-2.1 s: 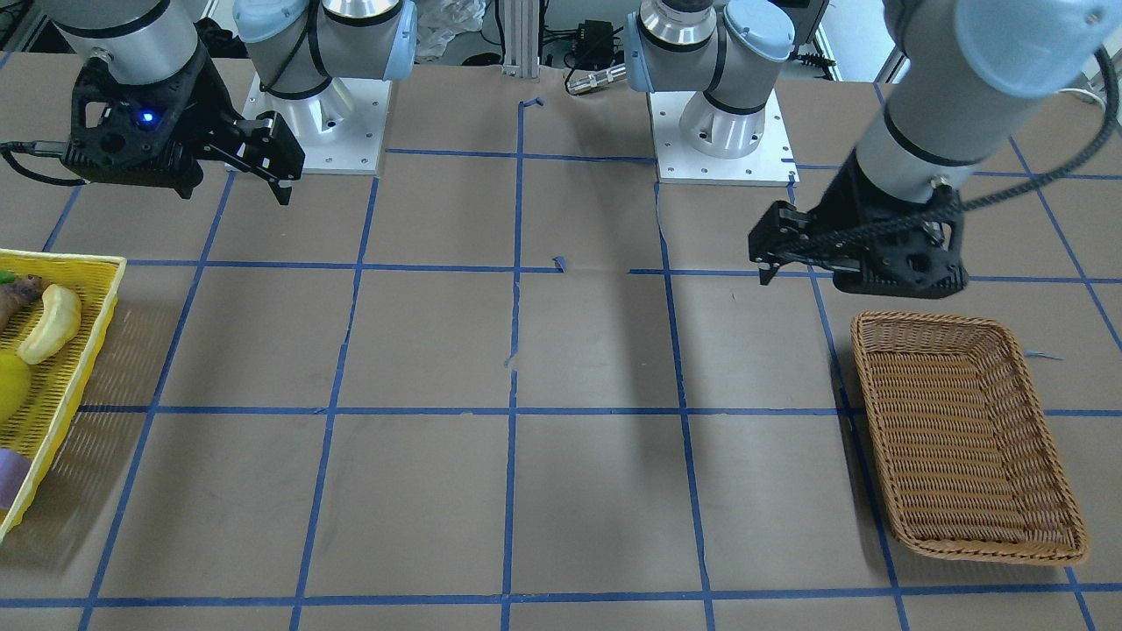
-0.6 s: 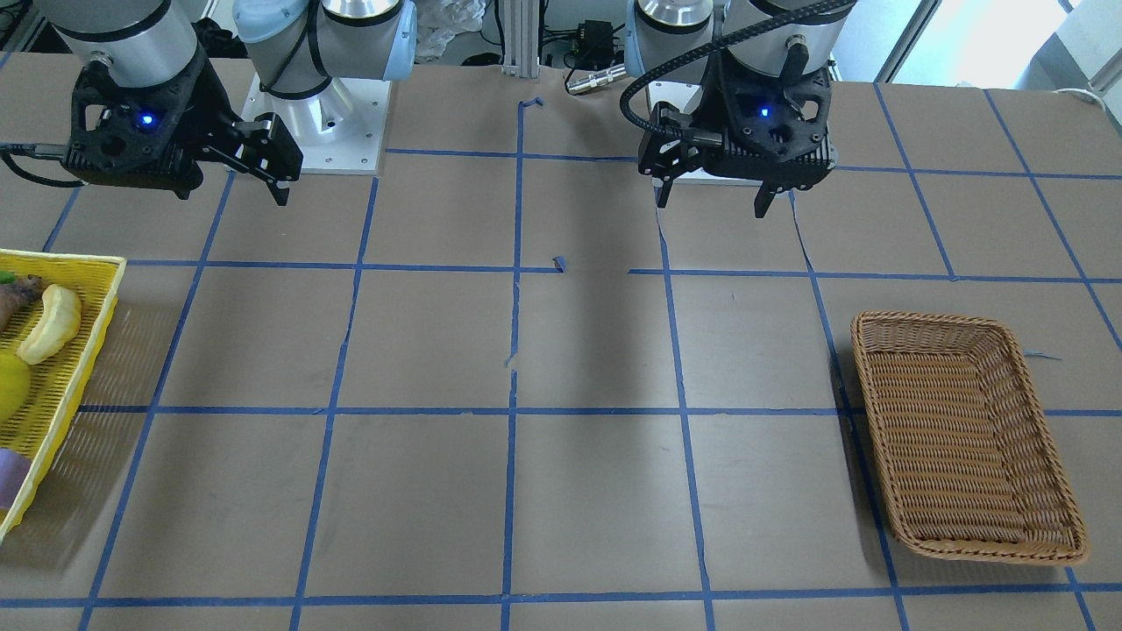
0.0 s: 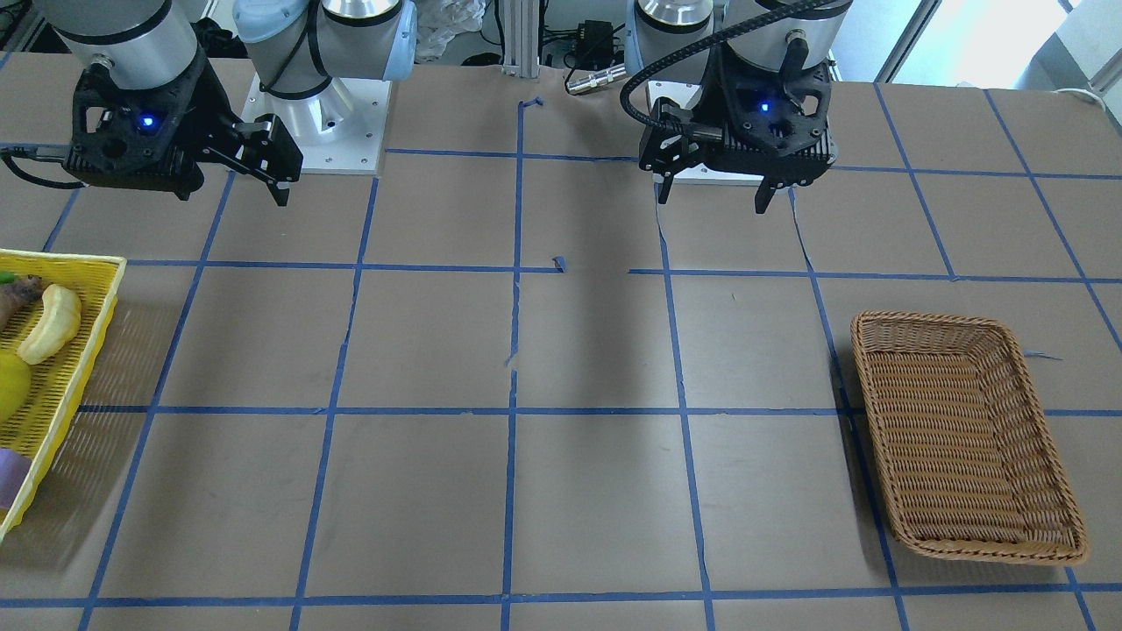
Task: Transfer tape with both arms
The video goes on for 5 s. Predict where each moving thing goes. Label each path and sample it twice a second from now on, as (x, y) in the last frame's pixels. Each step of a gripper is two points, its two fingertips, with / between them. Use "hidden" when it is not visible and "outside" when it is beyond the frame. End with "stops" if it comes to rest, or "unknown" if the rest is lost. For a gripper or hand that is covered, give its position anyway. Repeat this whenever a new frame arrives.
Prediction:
yellow tape roll: (2, 384) (2, 384) (2, 384) (2, 384) (2, 388) hidden hidden hidden (165, 402) (298, 407) (431, 412)
robot's right gripper: (281, 198)/(192, 193) (271, 210)/(181, 206) (91, 266)/outside outside (11, 385)/outside (27, 384)/outside outside (25, 363)/(5, 365) (251, 390)/(233, 391) (453, 423)/(438, 422) (535, 416)/(521, 415)

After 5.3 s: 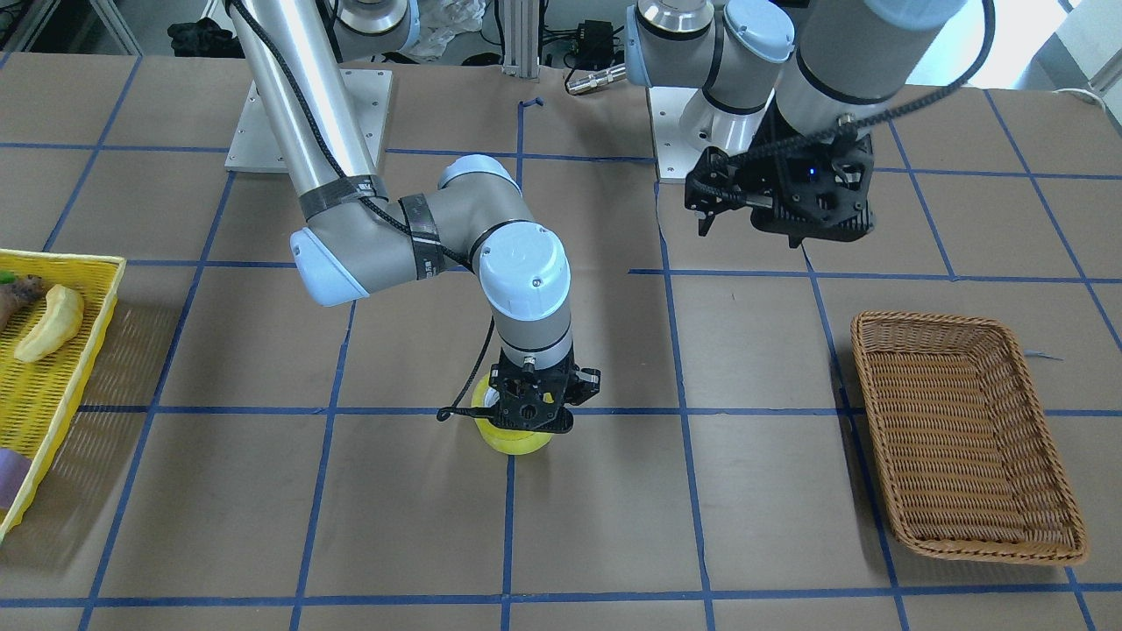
yellow tape roll: (515, 415) (518, 414) (520, 412) (521, 412) (521, 412) (582, 398) (679, 390) (808, 397) (936, 404) (955, 414) (957, 419)
robot's left gripper: (785, 244)/(703, 233) (763, 317)/(699, 309) (657, 342)/(604, 351) (586, 373)/(534, 397) (564, 393)/(523, 411) (576, 395)/(562, 397) (746, 384)/(729, 383) (924, 388)/(908, 383) (997, 422)/(981, 416) (995, 416)/(946, 393) (935, 365)/(858, 340)
robot's right gripper: (557, 406)/(541, 405) (552, 390)/(492, 388) (370, 346)/(292, 350) (256, 271)/(166, 273) (269, 257)/(178, 256) (304, 246)/(213, 245) stops

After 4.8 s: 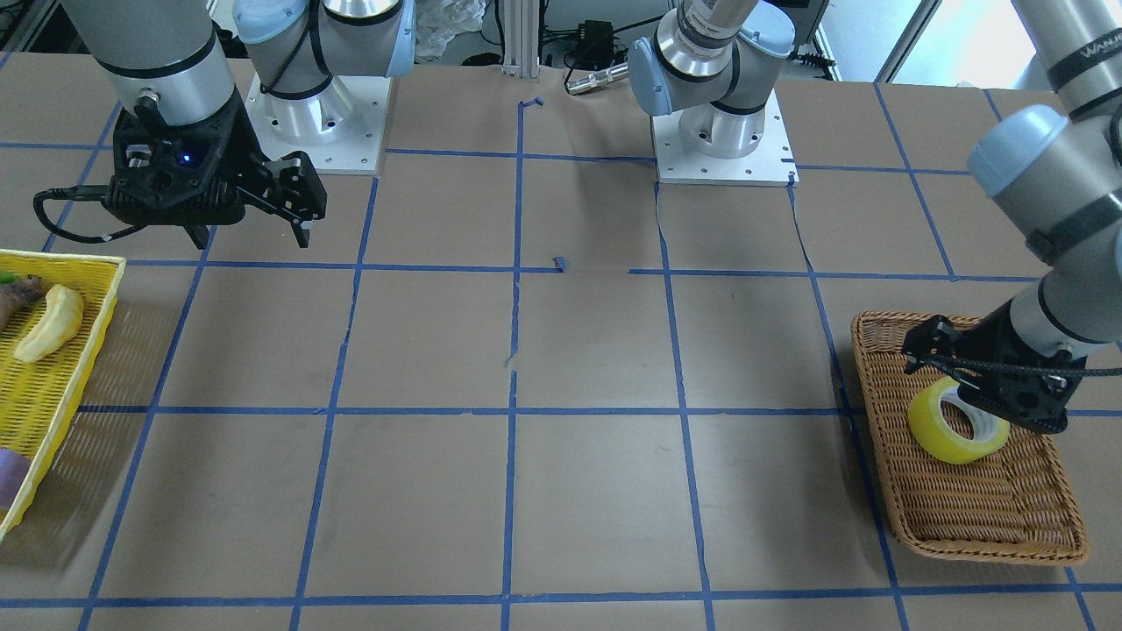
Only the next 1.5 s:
robot's left gripper: (980, 401)/(908, 370) (869, 310)/(785, 294) (801, 231)/(712, 222) (791, 217)/(704, 210)

